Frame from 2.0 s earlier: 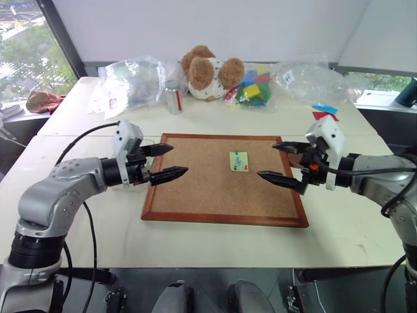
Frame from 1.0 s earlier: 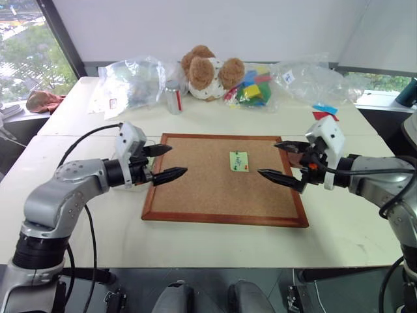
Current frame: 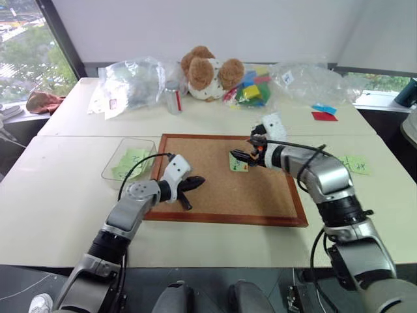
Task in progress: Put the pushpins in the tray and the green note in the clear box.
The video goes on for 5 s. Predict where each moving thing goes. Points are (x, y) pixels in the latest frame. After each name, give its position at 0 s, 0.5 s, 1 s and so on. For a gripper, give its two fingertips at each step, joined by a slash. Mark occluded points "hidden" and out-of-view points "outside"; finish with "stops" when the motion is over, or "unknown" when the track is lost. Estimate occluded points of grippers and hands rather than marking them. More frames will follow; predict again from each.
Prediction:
dark pushpin: (236, 153) (233, 153) (232, 151) (262, 150) (291, 149) hidden hidden (297, 154) stops
red pushpin: (246, 167) (242, 167) (242, 167) (242, 167) (242, 167) (242, 167) (242, 167) (242, 167) (241, 168) (241, 164) (283, 158)
right gripper: (247, 140)/(230, 152) (238, 148)/(229, 154) (232, 149)/(230, 151) (262, 148)/(260, 150) (291, 147)/(290, 149) (286, 150)/(282, 153) (269, 151)/(260, 157) (249, 156)/(238, 165) (247, 163)/(238, 170) (241, 162)/(239, 164) (283, 156)/(281, 158)

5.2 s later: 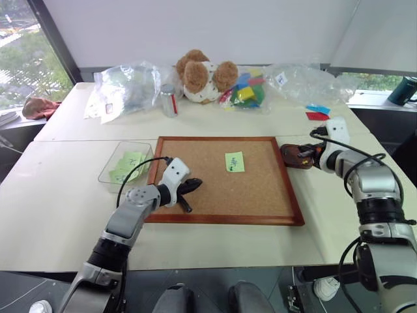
green paper note: (235, 162) (235, 162) (236, 162) (236, 162) (235, 162) (236, 161) (236, 150) (234, 148) (229, 150) (225, 153) (223, 153)
green pushpin: (231, 168) (231, 168) (232, 169) (232, 169) (231, 169) (231, 168) (231, 159) (231, 159) (225, 162) (222, 164) (221, 164)
left gripper: (199, 179)/(202, 181) (200, 179)/(203, 181) (200, 180)/(203, 182) (201, 180)/(203, 182) (200, 180)/(203, 182) (200, 180)/(203, 182) (201, 180)/(203, 182) (201, 155)/(215, 160) (219, 143)/(227, 146) (229, 144)/(233, 146) (229, 149)/(232, 151)
right gripper: (299, 154)/(298, 156) (290, 154)/(288, 162) (261, 154)/(257, 162) (235, 154)/(227, 162) (235, 162)/(227, 170) (232, 166)/(229, 169) (231, 158)/(229, 160) (231, 157)/(229, 160) (225, 160)/(224, 163) (222, 163)/(220, 166) (221, 162)/(220, 165)

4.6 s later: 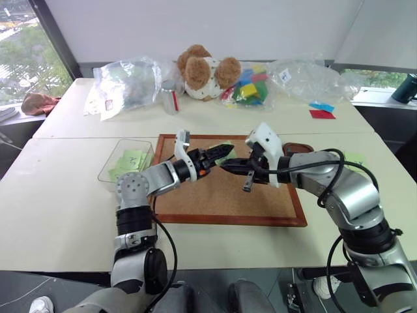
green paper note: (225, 153) (222, 153) (218, 153) (219, 148) (219, 147) (217, 144) (216, 143) (216, 143) stops
green pushpin: (222, 165) (221, 163) (221, 160) (222, 157) (224, 157) (224, 157) (221, 156) (220, 155) (220, 156) (218, 156) (215, 155)
left gripper: (230, 145)/(234, 147) (229, 150)/(232, 152) (222, 148)/(225, 149) (222, 146)/(225, 147) (223, 144)/(225, 146) (222, 142)/(224, 143) (220, 141)/(223, 142) (220, 141)/(222, 143) (219, 143)/(221, 144) stops
right gripper: (221, 164)/(220, 166) (221, 162)/(220, 164) (221, 160)/(219, 162) (222, 157)/(220, 159) (224, 151)/(217, 164) (225, 148)/(215, 167) (222, 153)/(218, 162) (221, 155)/(219, 160) (222, 149)/(217, 159) (219, 145)/(209, 163) (214, 151)/(211, 157)

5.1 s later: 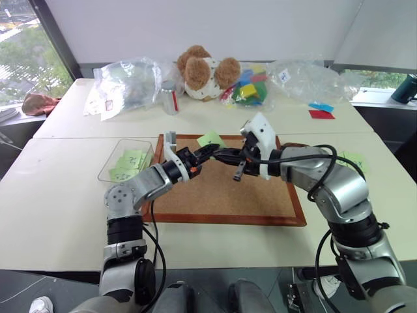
green paper note: (213, 145) (212, 145) (211, 144) (211, 145) (213, 146) (221, 151) (218, 149) (214, 148) (201, 139) (186, 128) (152, 114)
green pushpin: (215, 155) (216, 156) (215, 155) (215, 154) (217, 144) (232, 138) (268, 144) (303, 149) hidden hidden hidden
left gripper: (218, 144)/(220, 145) (217, 143)/(219, 144) (216, 142)/(218, 144) (215, 144)/(217, 146) (213, 145)/(215, 146) (213, 145)/(215, 146) (209, 143)/(211, 145) (206, 142)/(208, 143) (194, 132)/(196, 134) (179, 121)/(182, 123) (145, 108)/(147, 110)
right gripper: (214, 153)/(212, 155) (217, 149)/(209, 163) (215, 153)/(212, 158) (215, 152)/(214, 154) (217, 143)/(216, 145) (232, 137)/(231, 139) (268, 142)/(267, 145) (303, 148)/(302, 150) (288, 145)/(283, 153) (270, 140)/(261, 156) (248, 141)/(237, 164)

